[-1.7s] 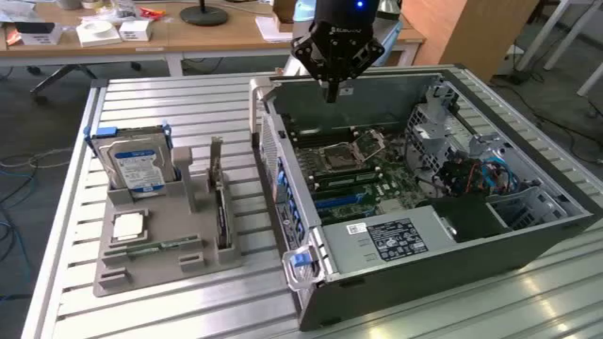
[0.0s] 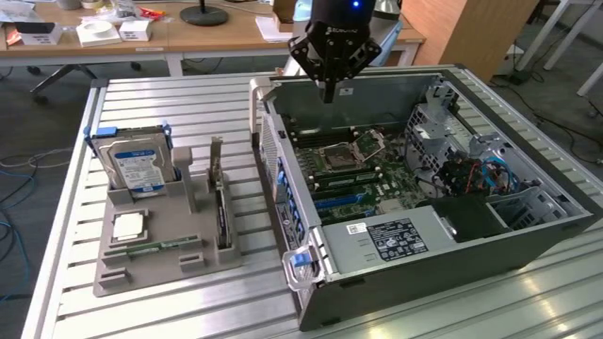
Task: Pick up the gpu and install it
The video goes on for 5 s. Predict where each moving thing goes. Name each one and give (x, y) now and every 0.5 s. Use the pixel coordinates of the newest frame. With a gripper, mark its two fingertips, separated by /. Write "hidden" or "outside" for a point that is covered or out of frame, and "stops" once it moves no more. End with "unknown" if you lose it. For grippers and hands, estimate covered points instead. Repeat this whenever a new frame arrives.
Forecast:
black two-finger gripper: (326, 102)/(331, 102) (317, 103)/(322, 103) (307, 104)/(311, 104) (294, 105)/(299, 105) (281, 106)/(286, 106) (269, 107)/(274, 107) (257, 108)/(261, 108) (244, 109)/(249, 109) (233, 110)/(238, 110) (225, 111)/(230, 111) (218, 112)/(223, 112)

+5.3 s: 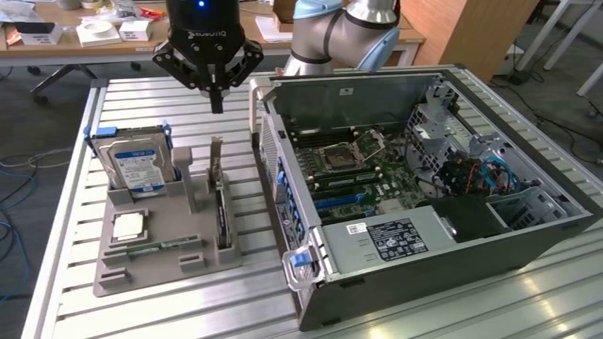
black two-finger gripper: (215, 113)/(220, 113) (215, 113)/(220, 113) (215, 114)/(220, 114) (215, 117)/(220, 117) (215, 124)/(220, 124) (215, 130)/(220, 130) (214, 137)/(220, 137) (211, 142)/(217, 142) (204, 144)/(210, 144) stops

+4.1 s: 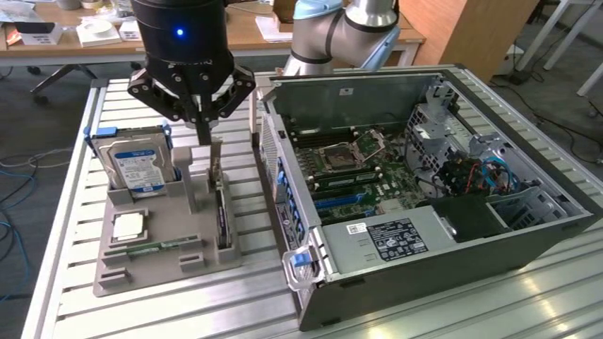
black two-finger gripper: (203, 144)/(208, 144) (201, 144)/(210, 144) (199, 145)/(211, 144) (197, 145)/(213, 143) (194, 145)/(216, 143) (190, 145)/(220, 142) (188, 147)/(223, 144) (189, 152)/(223, 149) (190, 157)/(224, 154) (191, 162)/(224, 159) (191, 164)/(224, 161)

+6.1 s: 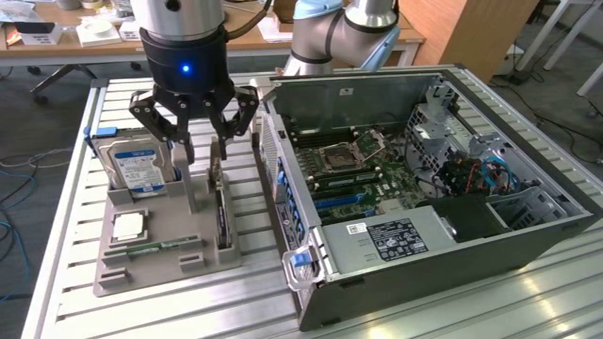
black two-finger gripper: (191, 164)/(224, 160) (192, 166)/(224, 163) (192, 169)/(224, 166) (194, 172)/(225, 169) (196, 173)/(227, 169) (196, 175)/(227, 172) (196, 176)/(227, 173) (197, 177)/(227, 174) (197, 179)/(227, 176) (198, 184)/(228, 180) (199, 186)/(229, 182)

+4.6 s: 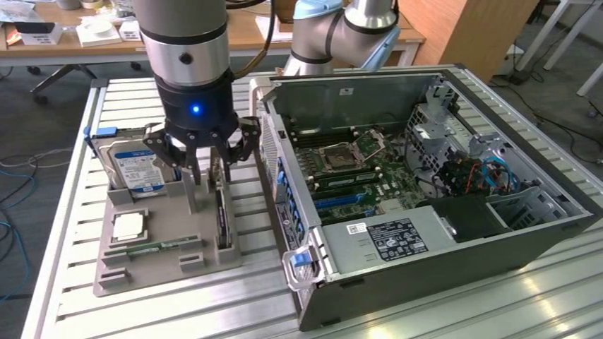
black two-finger gripper: (198, 185)/(228, 181) (199, 186)/(229, 183) (200, 188)/(229, 184) (200, 189)/(230, 186) (201, 191)/(231, 188) (202, 192)/(231, 189) (203, 194)/(232, 191) (203, 196)/(233, 193) (204, 199)/(233, 195) (205, 201)/(233, 197) (205, 203)/(233, 200)

